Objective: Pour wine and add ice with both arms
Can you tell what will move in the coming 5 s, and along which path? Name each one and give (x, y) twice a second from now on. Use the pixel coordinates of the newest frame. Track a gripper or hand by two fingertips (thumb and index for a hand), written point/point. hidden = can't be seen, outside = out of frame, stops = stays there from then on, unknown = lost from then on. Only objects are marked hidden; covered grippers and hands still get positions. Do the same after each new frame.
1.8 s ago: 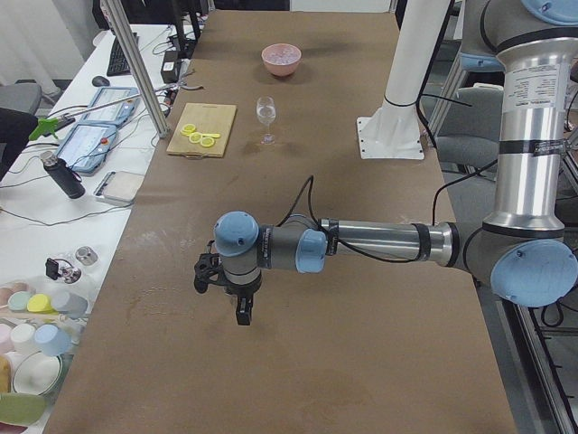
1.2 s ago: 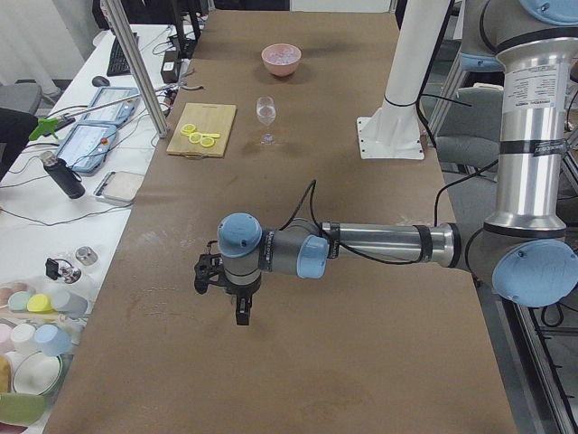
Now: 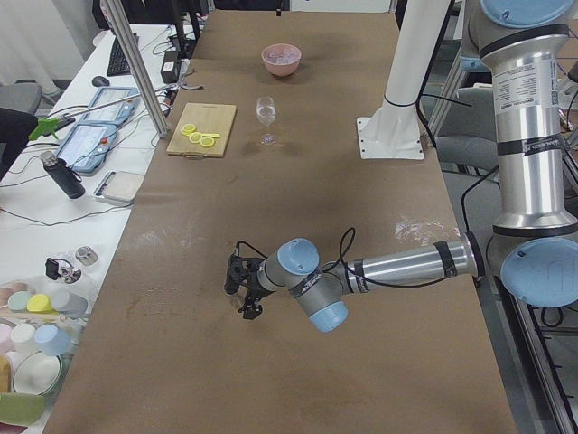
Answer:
steel jigger: (234, 293) (234, 293) (233, 293) (233, 293) (233, 293) (232, 292) (232, 290) (230, 281) (226, 262) (213, 210) (210, 166)
robot's left gripper: (240, 311)/(242, 280) (238, 312)/(241, 284) (237, 308)/(240, 281) (232, 308)/(235, 283) (229, 304)/(231, 285) (229, 304)/(231, 290) (229, 301)/(230, 295) (228, 292)/(229, 286) (220, 276)/(222, 270) (208, 227)/(210, 222) (197, 165)/(199, 162)
robot's right gripper: (279, 21)/(280, 14) (281, 32)/(282, 24) (281, 43)/(282, 34) (277, 52)/(278, 43) (273, 58)/(278, 50) (276, 60)/(282, 53) (279, 62)/(285, 56) (283, 63)/(289, 57) (288, 65)/(293, 58) stops

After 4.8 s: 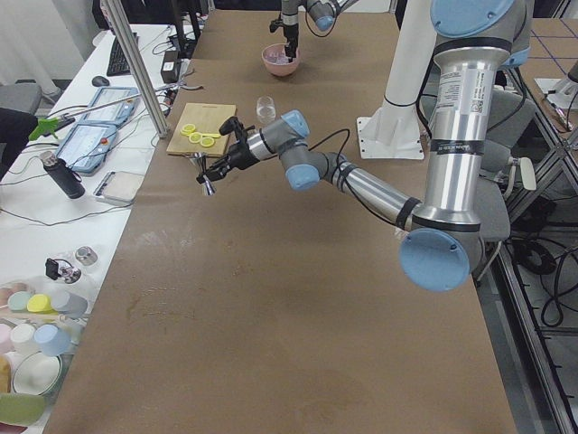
steel jigger: (203, 174) (224, 147) (246, 120) (254, 109) (259, 104) (262, 100) (263, 101) (262, 99) (262, 97) (250, 112) (234, 137)
clear ice cube: (288, 61) (288, 60) (288, 59) (286, 51) (284, 41) (281, 33) (279, 27) (278, 24) (277, 21) (276, 22) (275, 26)
robot's left gripper: (198, 183)/(200, 180) (210, 134)/(212, 133) (240, 122)/(241, 122) (250, 110)/(252, 111) (254, 105)/(256, 106) (257, 105)/(258, 107) (257, 107)/(258, 109) (257, 108)/(258, 111) (256, 103)/(258, 106) (260, 95)/(261, 96) (236, 119)/(238, 118)
robot's right gripper: (290, 65)/(293, 61) (291, 64)/(293, 60) (291, 63)/(293, 61) (288, 60)/(290, 58) (282, 47)/(283, 45) (278, 36)/(279, 33) (276, 30)/(276, 29) (274, 27)/(274, 26) stops

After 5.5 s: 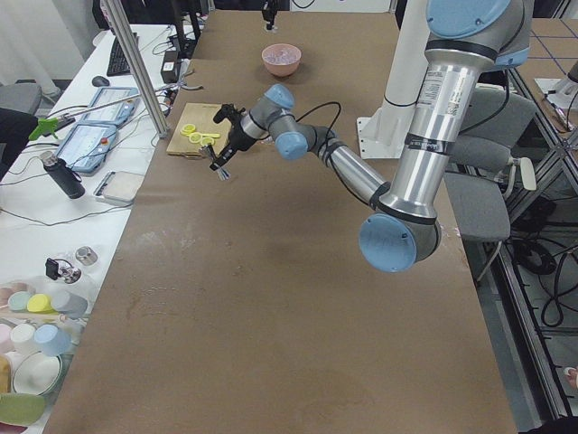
steel jigger: (216, 163) (209, 188) (204, 216) (203, 245) (206, 265) (214, 273) (222, 278) (230, 282) (234, 285) stops
clear ice cube: (273, 30) (265, 43) (260, 54) (260, 62) (258, 73) (261, 82) (265, 91) (268, 93) (271, 94) stops
hand on the right: (566, 370)/(569, 378) outside outside outside outside outside (574, 289)/(572, 279) (574, 291)/(570, 281) outside outside outside
robot's left gripper: (210, 174)/(213, 171) (203, 193)/(206, 189) (200, 225)/(203, 221) (202, 257)/(205, 252) (203, 275)/(206, 270) (210, 285)/(212, 279) (222, 288)/(224, 283) (229, 291)/(231, 285) (232, 292)/(235, 285) (242, 297)/(249, 280) (266, 311)/(276, 285)
robot's right gripper: (268, 33)/(270, 31) (261, 44)/(263, 42) (256, 57)/(259, 55) (254, 67)/(258, 65) (251, 76)/(254, 75) (251, 85)/(255, 83) (259, 95)/(262, 93) (263, 96)/(266, 95) (263, 97)/(267, 95) stops

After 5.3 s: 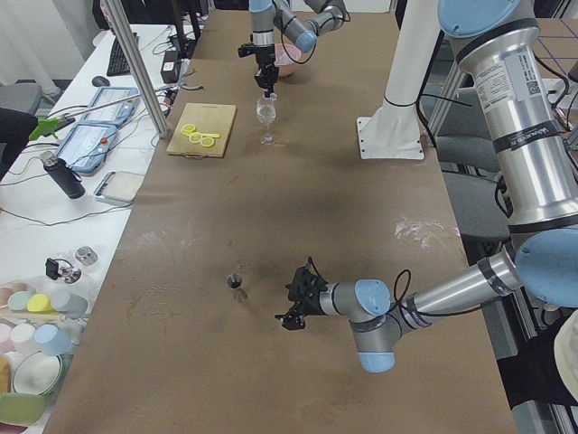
clear ice cube: (273, 97) (273, 97) (273, 97) (273, 97) (274, 97) (296, 117) (310, 130) stops
robot's left gripper: (276, 316)/(286, 289) (265, 319)/(272, 285) (252, 299)/(258, 263) (241, 285)/(246, 249) (222, 272)/(227, 237) (219, 275)/(223, 243) (225, 292)/(229, 259) (223, 313)/(228, 280) (213, 312)/(218, 279) (208, 307)/(213, 274) (208, 308)/(213, 276)
robot's right gripper: (266, 100)/(269, 98) (267, 100)/(270, 98) (267, 100)/(270, 98) (267, 100)/(270, 98) (267, 100)/(270, 98) (266, 100)/(271, 97) (262, 96)/(268, 93) (248, 75)/(257, 71) (239, 49)/(246, 43) (243, 28)/(247, 22) (259, 17)/(261, 11)

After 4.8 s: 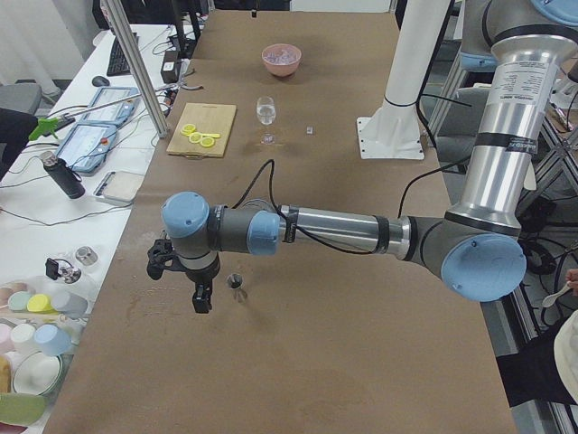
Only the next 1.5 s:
robot's right gripper: (253, 20)/(256, 14) (268, 12)/(271, 6) (277, 13)/(279, 6) (285, 13)/(286, 6)

